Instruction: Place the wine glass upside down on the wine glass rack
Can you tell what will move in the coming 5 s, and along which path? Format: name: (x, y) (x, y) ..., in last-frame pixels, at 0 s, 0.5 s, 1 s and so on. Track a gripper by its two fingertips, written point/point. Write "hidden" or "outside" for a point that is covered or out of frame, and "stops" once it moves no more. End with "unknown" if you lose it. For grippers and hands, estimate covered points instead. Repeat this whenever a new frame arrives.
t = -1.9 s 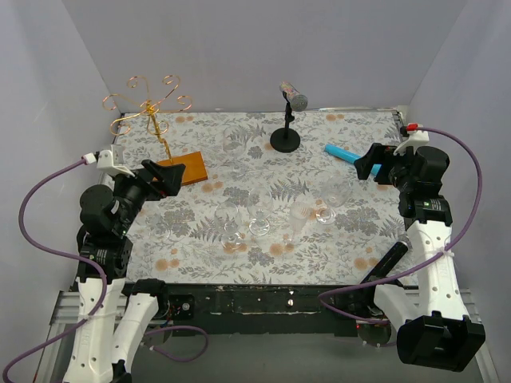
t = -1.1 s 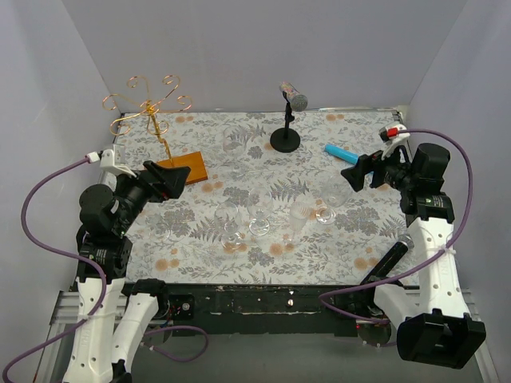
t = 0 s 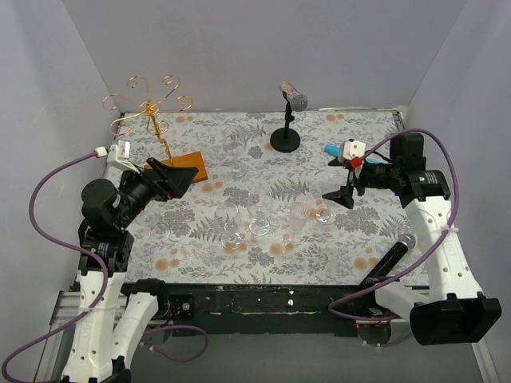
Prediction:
ribbed clear flute glass: (297, 222) (297, 222) (297, 222) (297, 222) (297, 221) (298, 213) (300, 203) (310, 175) (316, 154) (314, 152) (312, 153)
robot's left gripper: (176, 169)/(196, 167) (177, 170)/(197, 168) (178, 170)/(197, 168) (178, 170)/(197, 168) (178, 170)/(197, 168) (178, 170)/(197, 169) (181, 171)/(199, 170) (193, 171)/(207, 169) (229, 178)/(240, 179) (257, 181)/(273, 179) (261, 172)/(272, 169)
robot's right gripper: (321, 195)/(327, 165) (300, 213)/(294, 188) (297, 200)/(296, 185) (295, 203)/(294, 191) (295, 204)/(294, 198) (295, 204)/(295, 204) (303, 186)/(303, 186) (319, 156)/(319, 156) (331, 135)/(331, 135) stops

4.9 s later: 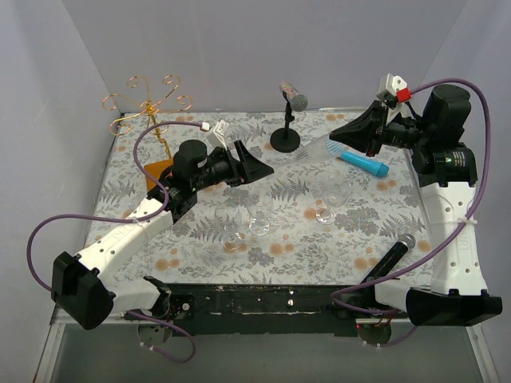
ribbed clear flute glass: (312, 152) (309, 157) (305, 165) (294, 166) (266, 147) (270, 144) (284, 147) (298, 149) (306, 153) (310, 156) (311, 158)
robot's left gripper: (261, 173)/(273, 170) (267, 170)/(270, 169) (265, 169)/(266, 169) (248, 162)/(249, 162) (212, 144)/(213, 144) (173, 112)/(175, 112) (174, 94)/(176, 95) (263, 119)/(264, 121) (285, 121)/(286, 123) (293, 126)/(294, 128) (289, 126)/(297, 138)
robot's right gripper: (330, 133)/(330, 133) (329, 135)/(329, 135) (329, 145)/(329, 139) (336, 158)/(337, 130) (340, 158)/(344, 130) (335, 167)/(344, 144) (332, 172)/(339, 150) (300, 167)/(300, 142) (292, 152)/(294, 135) (290, 144)/(291, 142) (290, 144)/(290, 143)

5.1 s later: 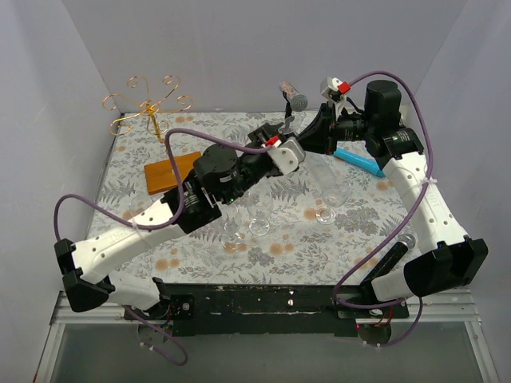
ribbed clear flute glass: (311, 158) (309, 161) (309, 164) (309, 167) (307, 168) (306, 168) (304, 168) (291, 164) (269, 146) (242, 111) (214, 72)
robot's left gripper: (283, 124)/(297, 143) (236, 117)/(266, 135) (263, 143)/(266, 136) (273, 144)/(271, 137) (288, 148)/(287, 143) (289, 146)/(289, 146) (289, 150)/(289, 149) (281, 149)/(280, 149) (263, 138)/(263, 138) (236, 92)/(236, 92) (215, 48)/(216, 47)
robot's right gripper: (290, 144)/(290, 143) (290, 146)/(290, 145) (290, 147)/(290, 146) (288, 158)/(288, 157) (288, 160)/(288, 159) (288, 160)/(288, 159) (291, 164)/(284, 152) (301, 157)/(292, 143) (319, 135)/(313, 118) (331, 90)/(331, 57) (311, 136)/(319, 119)

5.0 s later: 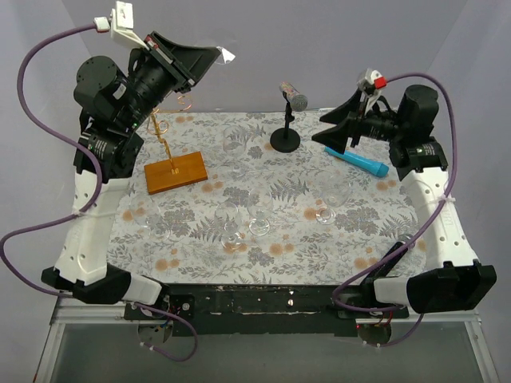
ribbed clear flute glass: (214, 73) (152, 37) (98, 42) (94, 69) (109, 80) (123, 91) (138, 93) (143, 91) (138, 87) (135, 91) (134, 95)
robot's left gripper: (216, 48)/(217, 48) (148, 25)/(148, 24) (80, 25)/(79, 24) (87, 54)/(87, 53) (105, 67)/(105, 66) (121, 75)/(120, 74) (136, 79)/(135, 78) (140, 75)/(140, 74) (134, 70)/(133, 69) (127, 77)/(127, 76) (125, 80)/(125, 77)
robot's right gripper: (312, 135)/(319, 118) (314, 168)/(322, 149) (312, 184)/(316, 166) (312, 187)/(314, 168) stops

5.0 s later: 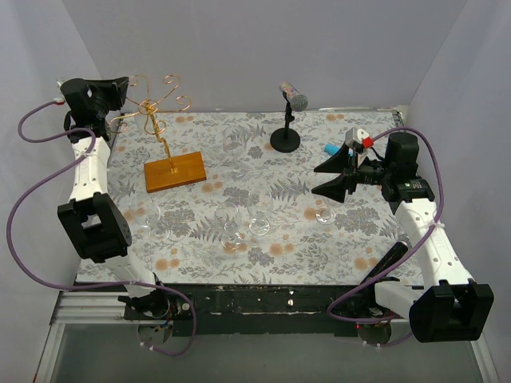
robot's left gripper: (125, 81)/(125, 78) (124, 84)/(123, 77) (120, 84)/(118, 73) (115, 89)/(110, 65) (135, 118)/(143, 99) (154, 152)/(177, 150) (155, 171)/(181, 172) (161, 174)/(186, 176) stops
robot's right gripper: (311, 189)/(314, 169) (311, 189)/(314, 169) (311, 190)/(314, 171) (311, 190)/(314, 171) (313, 191)/(317, 171) (320, 189)/(328, 166) (323, 191)/(334, 166) stops

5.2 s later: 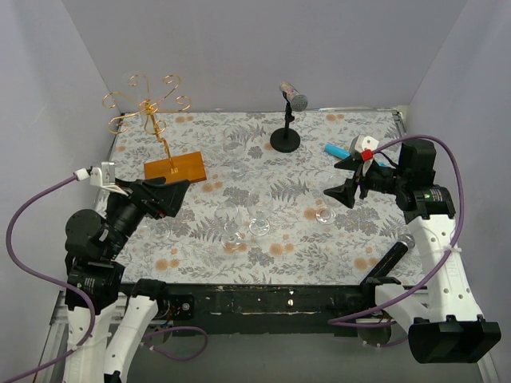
round clear wine glass: (333, 199) (333, 199) (333, 199) (333, 199) (333, 199) (333, 199) (333, 199) (333, 199) (334, 198) (333, 191) (327, 180)
robot's left gripper: (164, 176)/(188, 178) (167, 175)/(190, 176) (169, 173)/(192, 175) (165, 164)/(190, 167) (166, 164)/(191, 168) (166, 165)/(191, 169) (167, 166)/(191, 170) (167, 167)/(191, 172) (172, 170)/(195, 175) (188, 174)/(206, 180) (203, 170)/(215, 175)
robot's right gripper: (324, 190)/(334, 166) (323, 182)/(333, 160) (324, 176)/(335, 154) (327, 169)/(341, 148) (340, 172)/(352, 160) (342, 178)/(350, 169) (342, 179)/(347, 174) (343, 179)/(344, 177) (344, 178)/(344, 178) (343, 170)/(343, 170) (340, 155)/(340, 155)

